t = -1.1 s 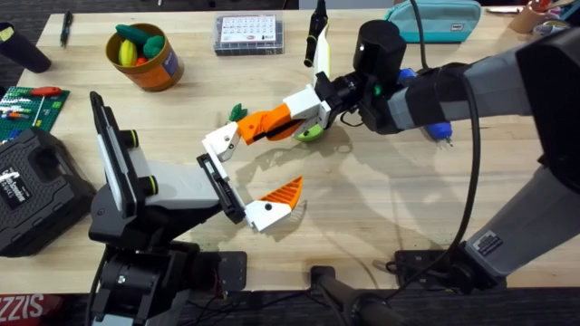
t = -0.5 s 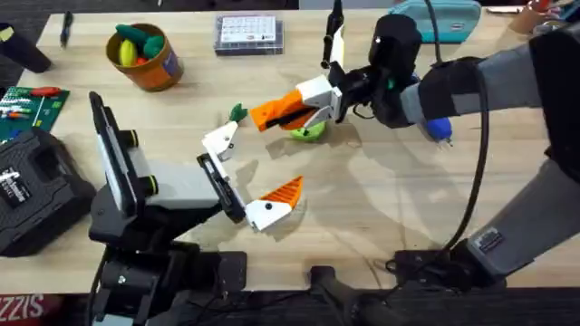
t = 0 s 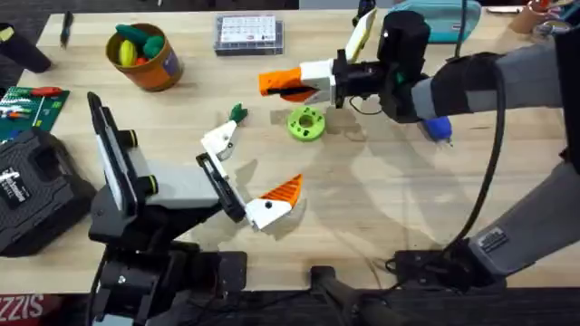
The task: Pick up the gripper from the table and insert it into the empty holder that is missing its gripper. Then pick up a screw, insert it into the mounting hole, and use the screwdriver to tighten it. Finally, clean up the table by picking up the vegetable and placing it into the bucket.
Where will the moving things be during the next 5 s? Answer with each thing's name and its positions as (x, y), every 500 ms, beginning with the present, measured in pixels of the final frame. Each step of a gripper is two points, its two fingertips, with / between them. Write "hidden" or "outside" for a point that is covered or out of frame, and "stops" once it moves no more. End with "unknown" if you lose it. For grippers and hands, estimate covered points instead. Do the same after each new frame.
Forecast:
orange gripper finger: (278, 82) (291, 43) (295, 88) (273, 126) (254, 137) (247, 138) (245, 134) (242, 132) (238, 137) stops
robot's right gripper: (281, 85)/(281, 85) (293, 49)/(293, 49) (310, 98)/(310, 98) (280, 134)/(280, 134) (259, 139)/(259, 139) (259, 143)/(259, 143) (252, 132)/(252, 132) (250, 134)/(250, 134) (241, 140)/(241, 140) (238, 140)/(238, 140) (233, 137)/(233, 137)

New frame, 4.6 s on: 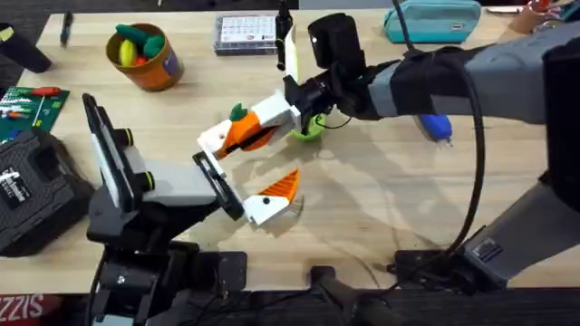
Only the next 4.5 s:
robot's left gripper: (267, 132)/(298, 172) (265, 130)/(297, 168) (264, 130)/(297, 168) (264, 130)/(297, 168) (265, 130)/(297, 168) (265, 131)/(297, 169) (265, 131)/(297, 169) (266, 131)/(298, 170) (275, 138)/(303, 181) (276, 140)/(303, 183)
robot's right gripper: (237, 140)/(237, 140) (233, 137)/(233, 137) (233, 136)/(233, 136) (233, 136)/(233, 136) (230, 135)/(232, 138) (228, 134)/(233, 140) (227, 134)/(234, 143) (228, 133)/(236, 143) (230, 131)/(237, 141) (240, 111)/(249, 127)

